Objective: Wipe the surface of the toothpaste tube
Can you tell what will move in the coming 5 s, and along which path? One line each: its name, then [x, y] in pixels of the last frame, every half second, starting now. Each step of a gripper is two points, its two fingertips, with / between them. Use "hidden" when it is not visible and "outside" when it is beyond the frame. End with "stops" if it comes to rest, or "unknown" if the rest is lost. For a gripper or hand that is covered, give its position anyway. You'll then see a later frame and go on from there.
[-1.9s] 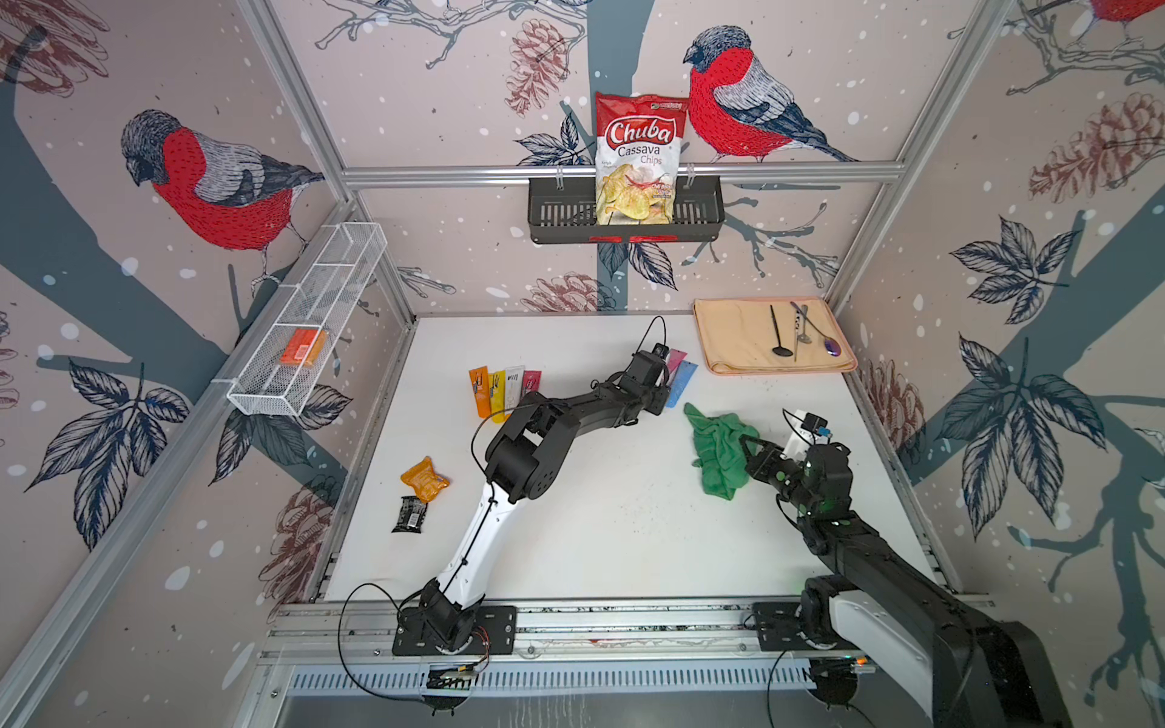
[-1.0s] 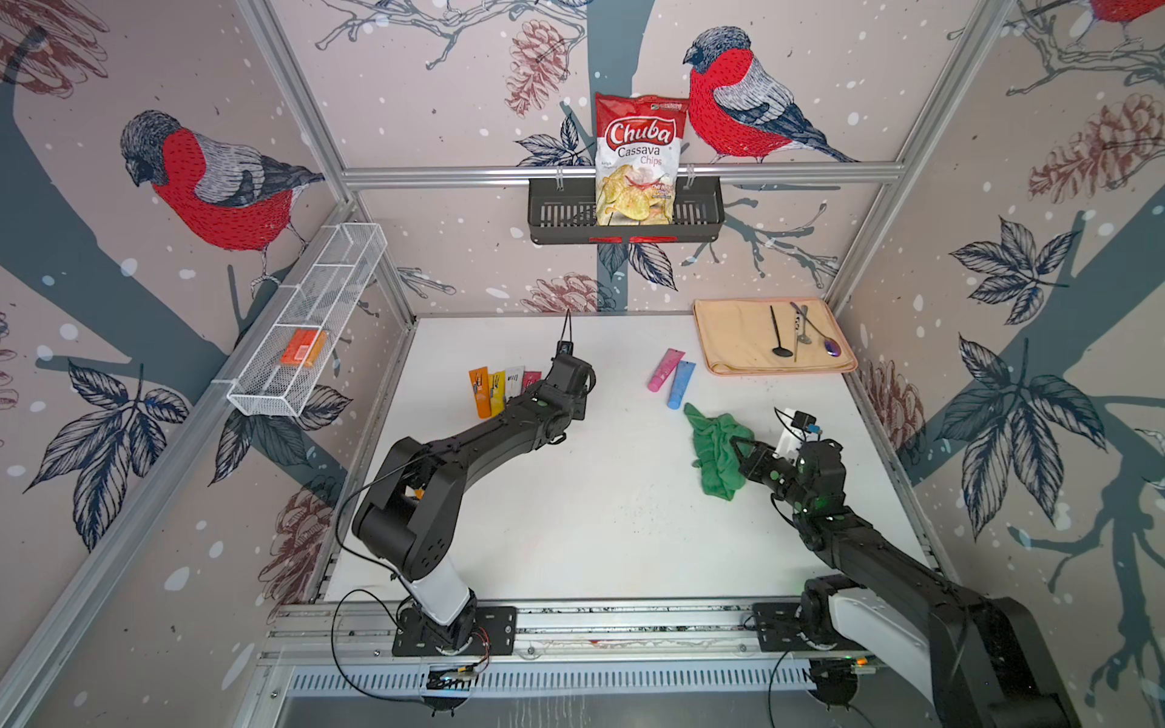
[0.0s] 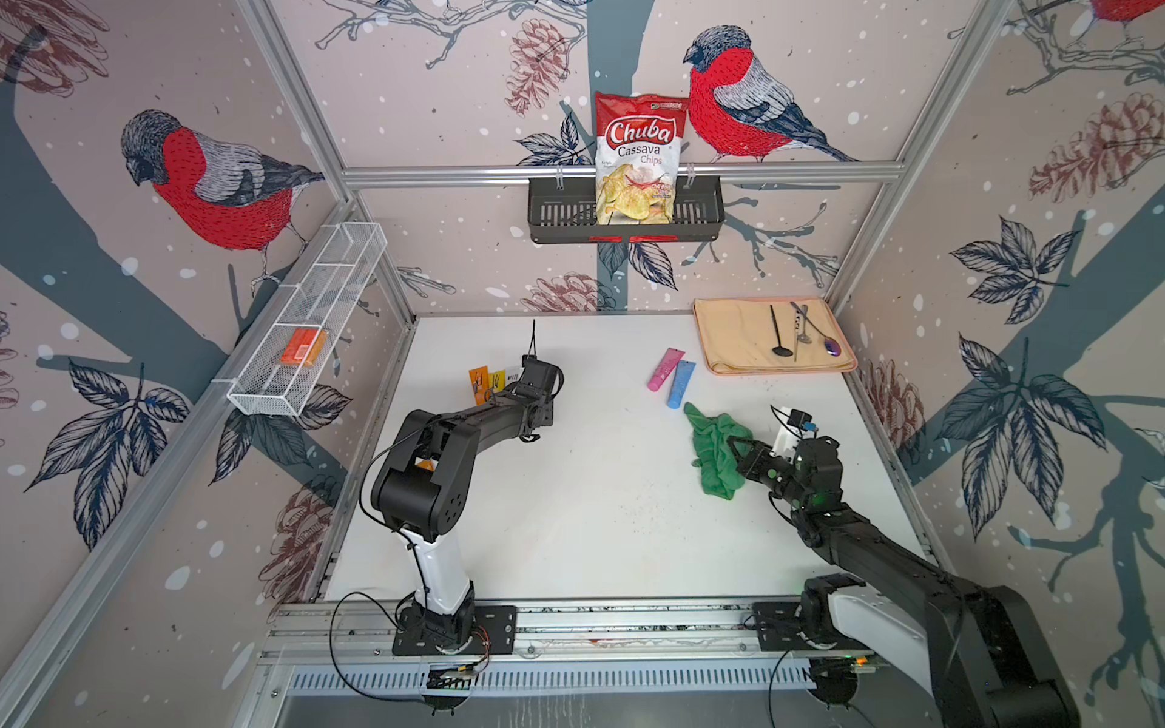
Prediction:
dark pink toothpaste tube: hidden hidden hidden [607, 445] [628, 478] stops
green cloth: [721, 451] [719, 451] [717, 451] [710, 452] [683, 453] [676, 456] [671, 458] stops
robot's left gripper: [519, 408]/[534, 408] [526, 405]/[541, 405] [533, 406]/[542, 406] [596, 467]/[605, 471] [618, 489]/[625, 496] [616, 487]/[624, 494] stops
robot's right gripper: [729, 440]/[730, 440] [728, 440]/[729, 440] [728, 438]/[729, 438] [720, 433]/[721, 433] [656, 452]/[657, 452] [625, 456]/[626, 456] [619, 459]/[620, 459] [625, 457]/[626, 457] [660, 453]/[662, 453] [626, 470]/[627, 470] [619, 475]/[620, 475]

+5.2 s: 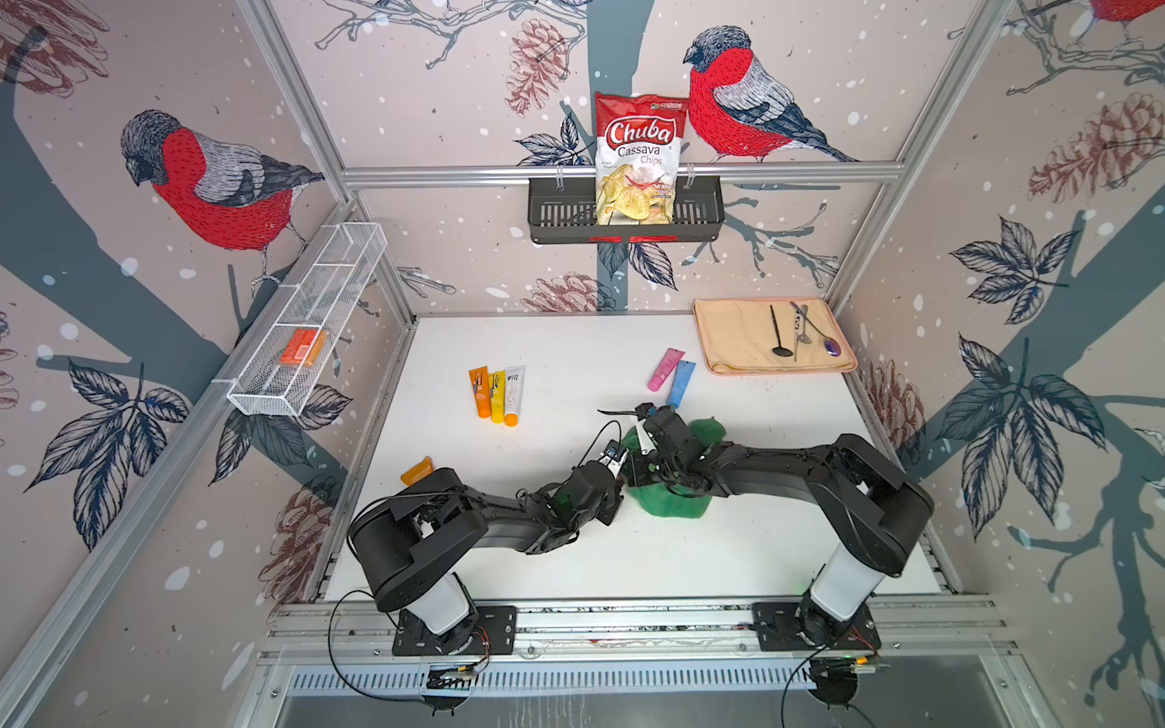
green cloth: [673, 468] [686, 466] [688, 466] [696, 464] [705, 463] [700, 464] [700, 463] [690, 464] stops
robot's right gripper: [623, 467]/[624, 467] [661, 452]/[663, 452] [638, 467]/[639, 467] [643, 463]/[644, 463] [677, 449]/[678, 449] [646, 466]/[647, 466] [660, 442]/[661, 442] [633, 452]/[635, 451] [637, 442]/[638, 442] [642, 441]/[643, 440] [625, 449]/[626, 449]

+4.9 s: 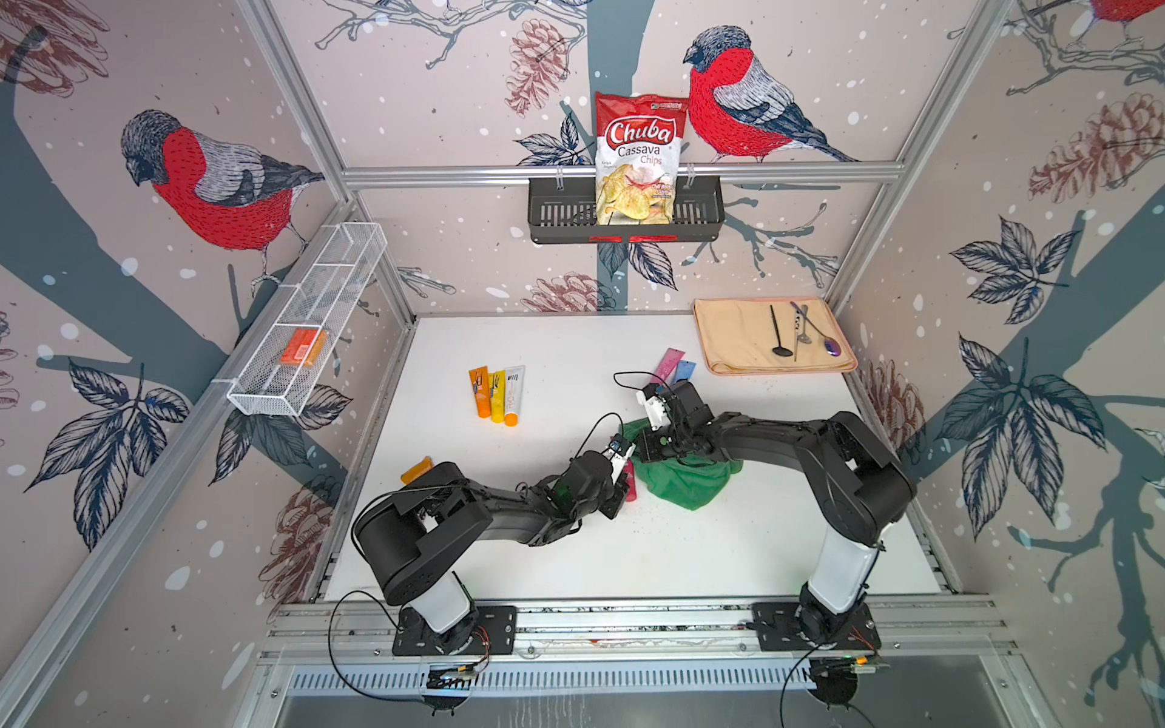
dark pink toothpaste tube: [630, 471] [628, 470] [628, 470] [628, 470] [627, 465] [599, 440] [584, 444] [584, 446] [584, 450] [600, 449] [615, 448]
robot's left gripper: [623, 477]/[625, 478] [611, 473]/[616, 477] [604, 461]/[632, 468] [620, 467]/[639, 470] [629, 468]/[635, 470] [587, 445]/[591, 448] [598, 440]/[615, 451] [559, 448]/[583, 451] [558, 462]/[579, 460] [575, 460]/[586, 460] [589, 461]/[593, 461]
robot's right gripper: [627, 451]/[628, 451] [664, 438]/[665, 438] [703, 425]/[704, 425] stops

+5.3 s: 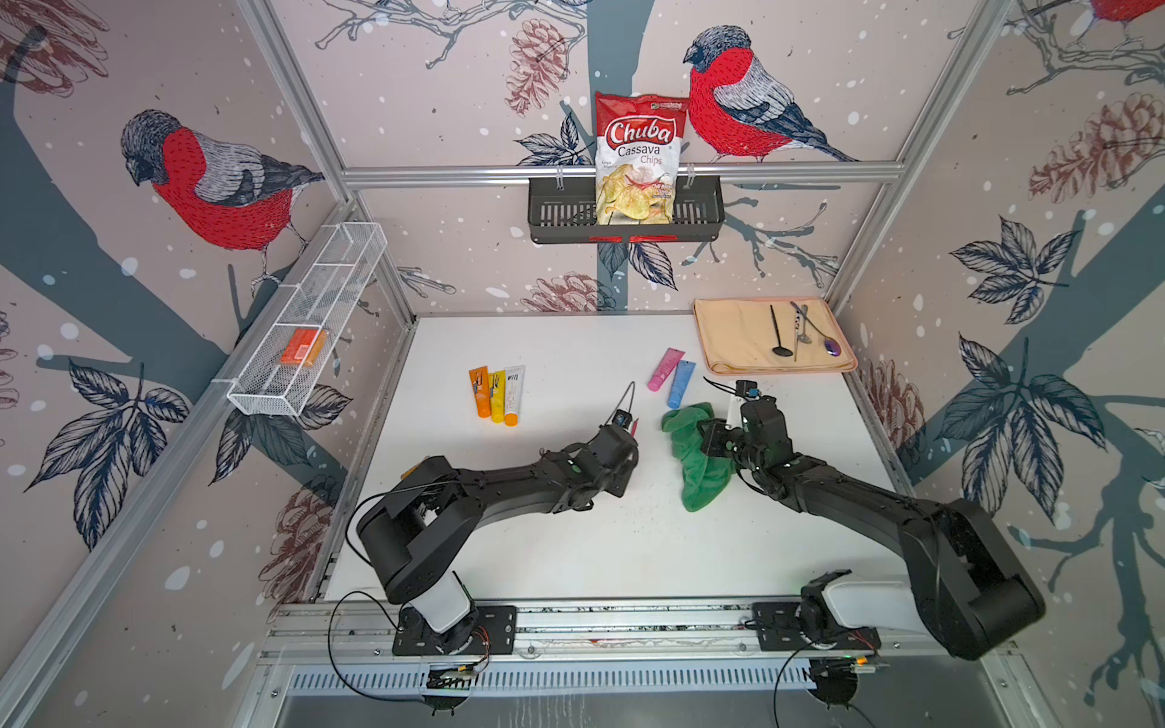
dark pink toothpaste tube: [624, 448] [628, 471] [633, 476] hidden hidden [633, 477] [630, 484] [630, 484] [630, 484] hidden [626, 481]
green cloth: [699, 455] [699, 455] [699, 453] [697, 452] [694, 451] [689, 454] [683, 460] [673, 468] [681, 464] [670, 473] [671, 473]
robot's left gripper: [614, 461]/[618, 463] [612, 474]/[632, 490] [595, 461]/[620, 472] [625, 477]/[657, 490] [603, 491]/[628, 501] [606, 492]/[626, 503] stops
robot's right gripper: [699, 424]/[700, 425] [698, 424]/[700, 424] [694, 422]/[695, 422] [682, 420]/[683, 420] [681, 419]/[682, 419] [647, 432]/[649, 431] [632, 472]/[633, 472] [627, 478]/[629, 477] [642, 467]/[643, 467] [633, 487]/[634, 486] [635, 468]/[637, 468]

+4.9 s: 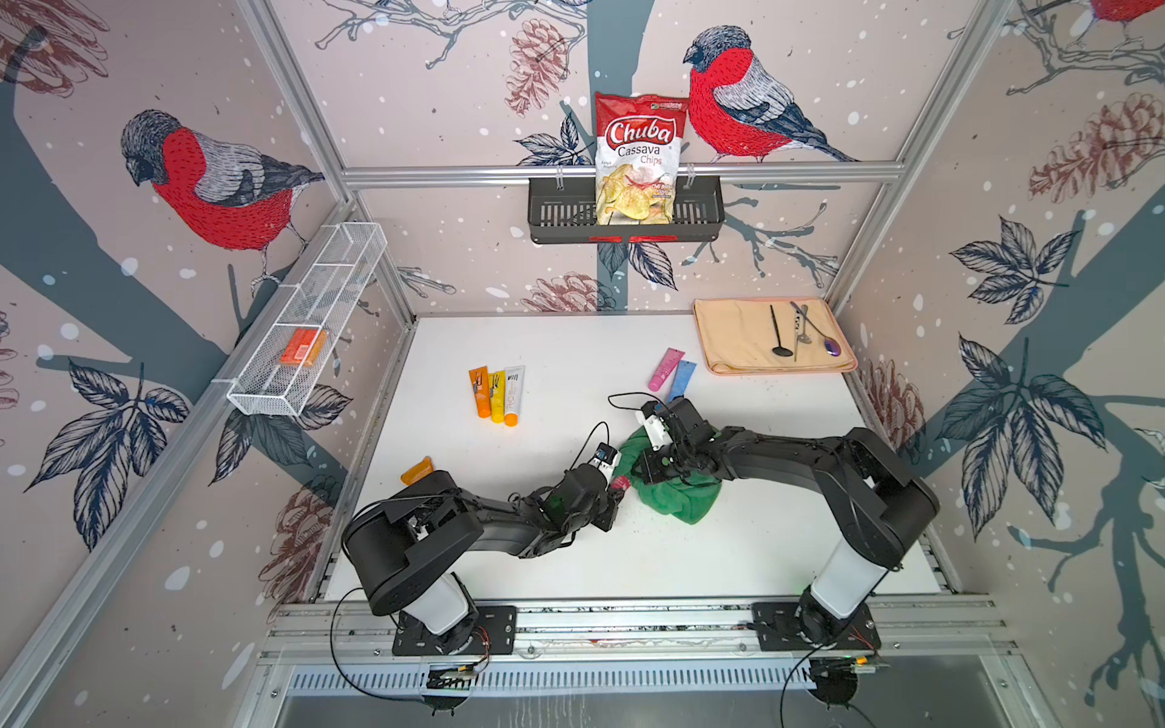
dark pink toothpaste tube: [626, 480] [626, 484] [628, 482] [628, 484] [630, 482] [637, 428] [645, 373] stops
green cloth: [672, 473] [670, 471] [675, 471] [679, 471] [679, 471] [695, 468] [710, 465] stops
robot's left gripper: [612, 491]/[621, 496] [615, 494]/[624, 499] [615, 494]/[624, 499] [617, 494]/[626, 499] [617, 492]/[626, 497] [606, 457]/[615, 460] [631, 384]/[640, 385] [636, 379]/[645, 380] [617, 371]/[646, 376] [536, 402]/[557, 402] [505, 407]/[523, 404]
robot's right gripper: [634, 471]/[636, 470] [620, 479]/[621, 479] [644, 461]/[645, 460] [633, 472]/[634, 471] [645, 466]/[646, 466] [717, 445]/[718, 445] [705, 456]/[707, 456] [699, 457]/[700, 457] [692, 456]/[694, 456] [684, 458]/[686, 458] [683, 459]/[685, 459]

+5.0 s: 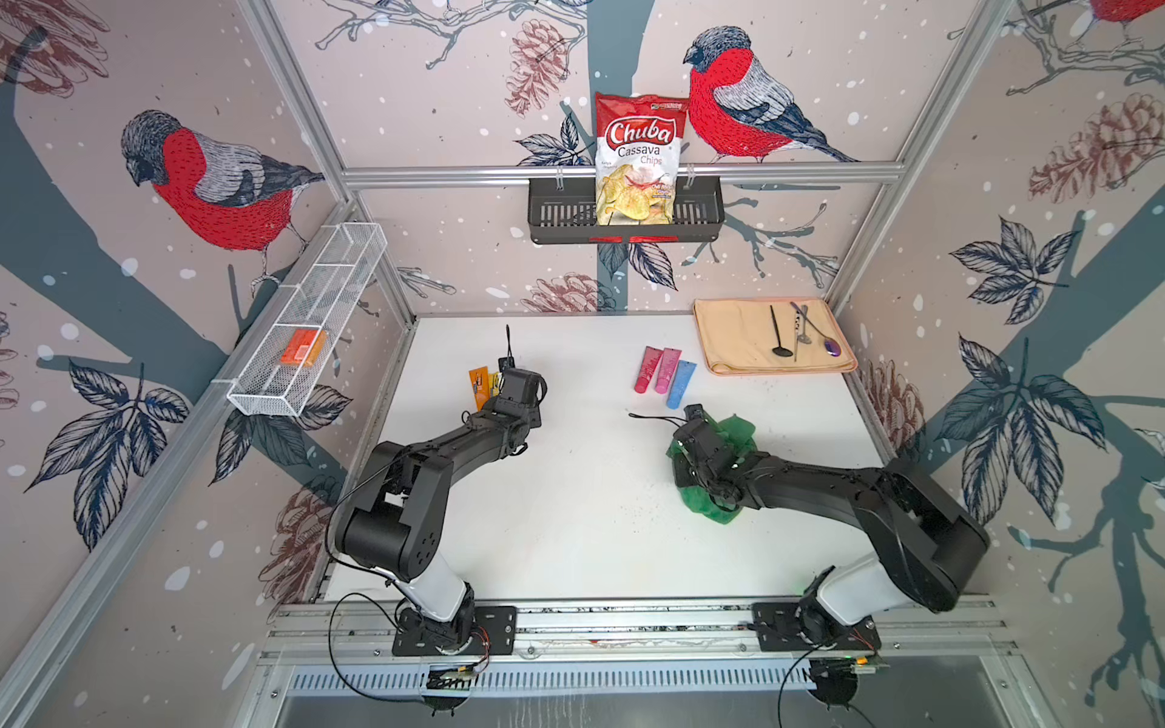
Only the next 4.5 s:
robot's left gripper: [505, 407]/[523, 404] [517, 405]/[535, 402] [529, 393]/[548, 391] [507, 404]/[526, 401] [510, 405]/[529, 403] [603, 356]/[619, 357] [635, 358]/[649, 360] [615, 375]/[627, 377] [546, 396]/[563, 396] [509, 414]/[528, 413]
robot's right gripper: [683, 459]/[685, 459] [683, 459]/[684, 459] [684, 459]/[685, 459] [713, 454]/[715, 454] [730, 447]/[731, 447] [722, 447]/[723, 447] [718, 446]/[719, 447] [715, 443]/[716, 444] stops

